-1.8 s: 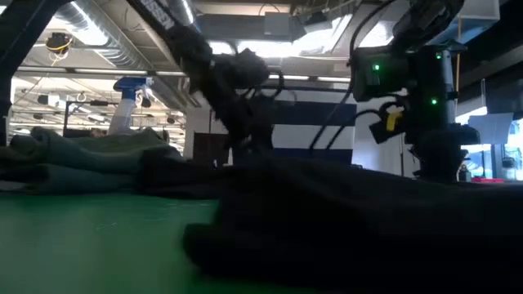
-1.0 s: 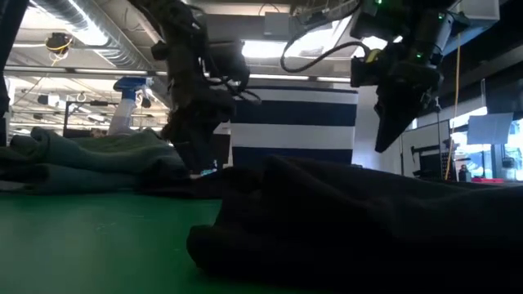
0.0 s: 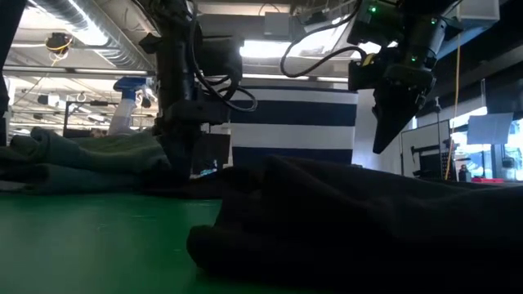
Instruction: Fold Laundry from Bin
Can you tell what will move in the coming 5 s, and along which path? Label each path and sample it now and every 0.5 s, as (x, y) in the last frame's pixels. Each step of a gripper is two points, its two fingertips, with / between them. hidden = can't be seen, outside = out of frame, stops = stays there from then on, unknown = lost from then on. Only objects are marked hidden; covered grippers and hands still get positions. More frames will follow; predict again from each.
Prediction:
black garment: (353, 222) (355, 220) (354, 220) (352, 222) (352, 222) (352, 222) (365, 229) (373, 227) (373, 227) (379, 224) (402, 212)
robot's left gripper: (184, 178)/(185, 178) (181, 130)/(181, 130) (166, 135)/(167, 136) (187, 111)/(193, 110) (226, 158)/(231, 155) (215, 192)/(217, 193) (213, 192)/(215, 194) (217, 175)/(218, 175) (199, 148)/(199, 145) (204, 151)/(206, 148) (209, 148)/(214, 145)
robot's right gripper: (378, 152)/(377, 154) (376, 151)/(375, 153) (377, 151)/(376, 153) (361, 144)/(362, 146) (353, 128)/(352, 138) (321, 99)/(318, 121) (356, 247)/(334, 266) (430, 136)/(397, 173) (331, 168)/(331, 169) (348, 194)/(348, 194) (350, 169)/(352, 170)

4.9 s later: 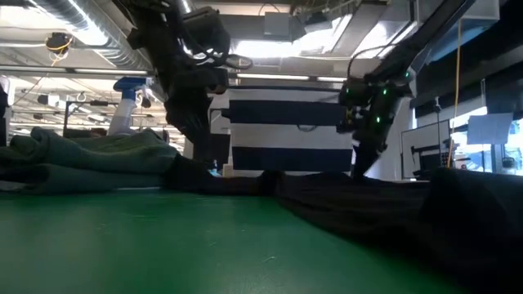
robot's left gripper: (206, 150)/(210, 147) (217, 157)/(216, 154) (212, 184)/(202, 185) (221, 203)/(207, 207) (222, 196)/(221, 196) (232, 153)/(232, 153) (241, 148)/(241, 148) (243, 147)/(243, 147) (244, 146)/(243, 146) (218, 138)/(210, 138) (227, 172)/(221, 176)
robot's right gripper: (354, 180)/(356, 180) (339, 139)/(339, 143) (334, 137)/(335, 142) (336, 135)/(336, 140) (337, 135)/(338, 141) (294, 119)/(296, 127) (252, 145)/(266, 151) (236, 155)/(252, 155) (245, 154)/(247, 154) stops

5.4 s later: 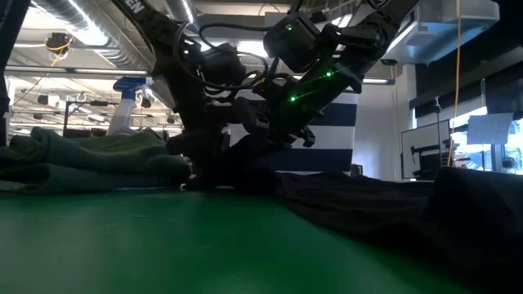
robot's left gripper: (224, 172)/(219, 179) (228, 156)/(228, 156) (246, 128)/(246, 129) (264, 119)/(264, 119) (264, 123)/(263, 124) (217, 128)/(212, 126) (219, 166)/(215, 168) (225, 187)/(223, 191) (243, 137)/(243, 137) (264, 137)/(264, 137) (286, 129)/(286, 129)
robot's right gripper: (245, 158)/(246, 158) (240, 155)/(241, 155) (249, 124)/(250, 124) (263, 126)/(265, 127) (272, 138)/(274, 139) (271, 140)/(273, 141) (271, 141)/(273, 142) (271, 141)/(273, 142) (273, 144)/(275, 145) (290, 153)/(293, 154) (311, 169)/(313, 170)

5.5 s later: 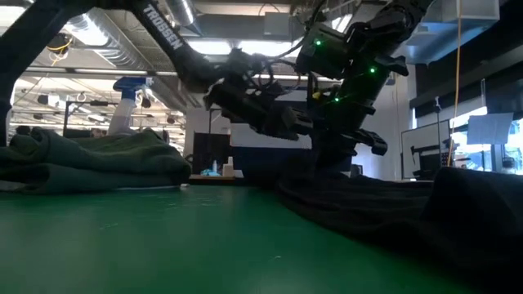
black garment: (407, 208) (408, 209) (410, 210) (410, 212) (410, 214) (410, 216) (406, 217) (385, 221) (364, 226) (360, 228) (361, 233)
robot's left gripper: (297, 135)/(298, 136) (269, 136)/(272, 135) (261, 166)/(264, 165) (251, 175)/(255, 177) (247, 145)/(251, 145) (270, 78)/(271, 72) (339, 17)/outside (398, 176)/(444, 148) (279, 217)/(301, 199) (384, 137)/(445, 79) (378, 188)/(459, 102)
robot's right gripper: (311, 173)/(315, 173) (332, 159)/(349, 159) (320, 153)/(333, 158) (315, 197)/(329, 199) (294, 164)/(308, 169) (373, 72)/(368, 93) outside outside outside outside (499, 176)/(460, 169)

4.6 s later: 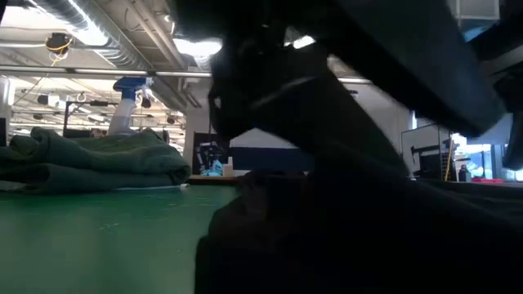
black garment: (360, 228) (361, 235) (361, 234) (361, 236) (362, 235) (362, 234) (365, 229) (371, 216) (376, 204) stops
robot's left gripper: (397, 160)/(470, 98) (360, 191)/(453, 43) (428, 39)/outside (362, 213)/outside outside (328, 165)/(349, 156) (287, 204)/(296, 207) (301, 149)/(310, 145) (319, 109)/(328, 91) (308, 179)/(325, 178) (266, 194)/(257, 171)
robot's right gripper: outside/(515, 170) (492, 176)/(455, 170) (491, 176)/(455, 170) (494, 176)/(457, 170) (517, 183)/(471, 177) (459, 189)/(435, 182) (406, 214)/(397, 203) (386, 170)/(379, 167) (495, 107)/(456, 123) (455, 216)/(437, 205) (454, 218)/(436, 205)

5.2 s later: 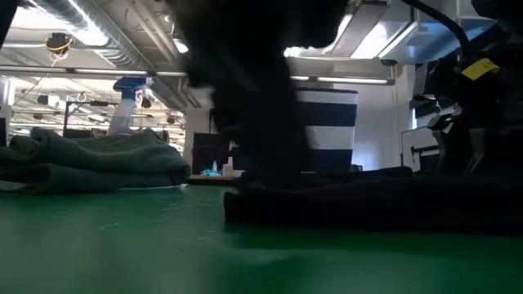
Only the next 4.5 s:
black garment: (376, 203) (374, 204) (368, 207) (368, 207) (368, 207) (373, 214) (378, 222) (378, 222) (371, 220) (371, 220)
robot's left gripper: (293, 182)/(299, 162) (312, 207)/(327, 200) (189, 214)/(146, 154) (326, 146)/(350, 129) (326, 180)/(346, 164) (316, 189)/(329, 160) (302, 153)/(300, 87) (360, 120)/(388, 91) (263, 182)/(270, 173) (199, 208)/(242, 190)
robot's right gripper: (453, 218)/(434, 205) (456, 219)/(437, 206) (456, 220)/(436, 206) (452, 218)/(433, 204) (452, 218)/(433, 204) (452, 218)/(433, 204) (474, 205)/(444, 193) outside outside outside

